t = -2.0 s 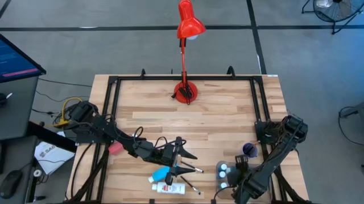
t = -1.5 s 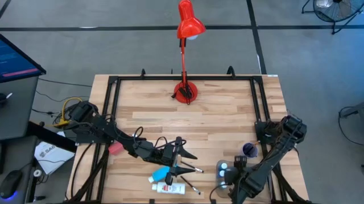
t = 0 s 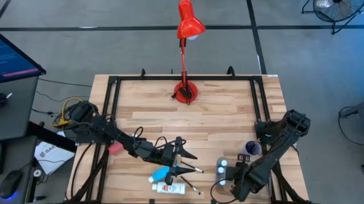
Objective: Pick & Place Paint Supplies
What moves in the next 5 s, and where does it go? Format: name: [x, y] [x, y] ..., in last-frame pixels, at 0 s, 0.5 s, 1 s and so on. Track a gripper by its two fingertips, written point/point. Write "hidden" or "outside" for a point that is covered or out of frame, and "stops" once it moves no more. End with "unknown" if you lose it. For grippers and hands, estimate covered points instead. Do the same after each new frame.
robot's left gripper: [197, 160]/[195, 171] [197, 160]/[195, 171] [206, 154]/[205, 164] [224, 160]/[223, 169] [226, 159]/[225, 172] [231, 164]/[229, 177] [235, 164]/[233, 177] [235, 164]/[233, 176] [235, 166]/[234, 173] stops
robot's right gripper: [237, 177]/[237, 170] [233, 173]/[234, 166] [232, 174]/[234, 167] [234, 174]/[235, 168] [231, 174]/[232, 167] [231, 174]/[232, 167] [230, 173]/[231, 167] [229, 173]/[230, 166] [229, 173]/[230, 166] [230, 177]/[231, 168] [230, 178]/[232, 169]

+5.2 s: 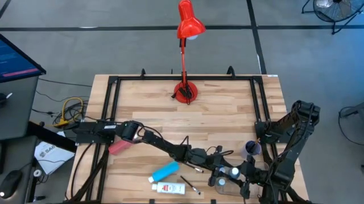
dark grey-blue paint bottle: [234, 173] [233, 172] [233, 172] [233, 171] [233, 171] [233, 170] [231, 168] [232, 166] [232, 166] [232, 164] [232, 162]
robot's right gripper: [229, 179]/[231, 169] [230, 180]/[233, 170] [231, 180]/[234, 170] [230, 178]/[233, 168] [231, 177]/[233, 168] [230, 173]/[233, 165] [227, 170]/[230, 163] [231, 171]/[233, 164] [230, 169]/[233, 162] [229, 170]/[233, 159] [229, 168]/[234, 157]

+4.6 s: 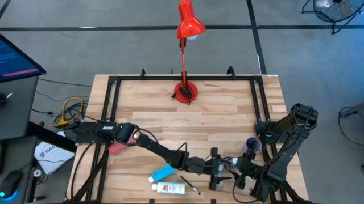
pink paint bottle: [122, 144] [122, 144] [122, 144] [122, 144] [122, 144] [122, 144] [122, 144] [122, 144] [121, 146] [129, 147] [151, 152]
robot's left gripper: [233, 164]/[233, 176] [233, 164]/[233, 177] [233, 164]/[232, 177] [232, 165]/[232, 177] [225, 164]/[224, 176] [190, 153]/[190, 165] [161, 144]/[164, 153] [128, 136]/[134, 143] [121, 141]/[127, 147] [122, 145]/[128, 151] [151, 144]/[152, 147]
robot's right gripper: [229, 170]/[233, 159] [229, 167]/[234, 156] [230, 165]/[234, 155] [232, 165]/[237, 155] [238, 174]/[242, 162] [235, 184]/[236, 169] [226, 183]/[226, 168] [226, 184]/[227, 169] [226, 182]/[227, 167] stops

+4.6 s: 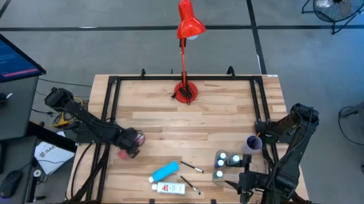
pink paint bottle: [131, 147] [156, 154] [181, 161] [201, 166] [213, 169] [220, 171] [220, 171] [220, 172] [225, 176] [235, 183] [240, 181]
robot's left gripper: [127, 145]/[132, 149] [154, 143]/[156, 146] [178, 151]/[178, 156] [209, 169]/[209, 175] [220, 171]/[220, 178] [225, 172]/[225, 178] [225, 171]/[225, 178] [225, 171]/[225, 178] [225, 172]/[224, 179] [217, 164]/[218, 177] [205, 157]/[206, 170]
robot's right gripper: [225, 181]/[226, 166] [225, 180]/[226, 166] [220, 178]/[222, 163] [229, 186]/[232, 170] [233, 181]/[236, 166] [224, 182]/[228, 167] [216, 176]/[220, 162] [213, 177]/[217, 162] [216, 177]/[218, 168] [231, 187]/[233, 177] [239, 184]/[239, 175]

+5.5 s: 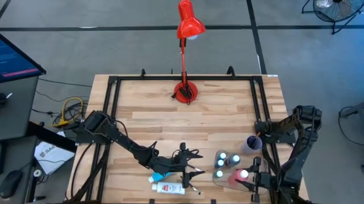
pink paint bottle: [238, 177] [234, 173] [234, 171] [233, 170] [233, 170] [230, 171] stops
robot's right gripper: [235, 179]/[236, 171] [230, 175]/[231, 167] [229, 172]/[230, 164] [229, 170]/[230, 163] [229, 171]/[230, 163] [226, 173]/[227, 165] [226, 174]/[228, 166] [226, 176]/[228, 165] [226, 175]/[228, 165] [226, 179]/[228, 166] [227, 182]/[230, 167]

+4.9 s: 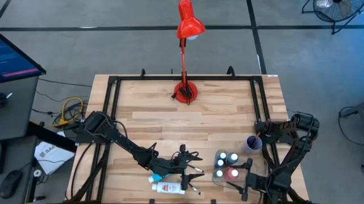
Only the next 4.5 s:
robot's right gripper: [226, 181]/[229, 167] [228, 181]/[231, 167] [241, 185]/[241, 170] [238, 185]/[238, 170] [233, 180]/[235, 167] [233, 179]/[235, 166] [234, 178]/[235, 170] [231, 173]/[232, 170] [234, 167]/[235, 165] [233, 164]/[233, 163]

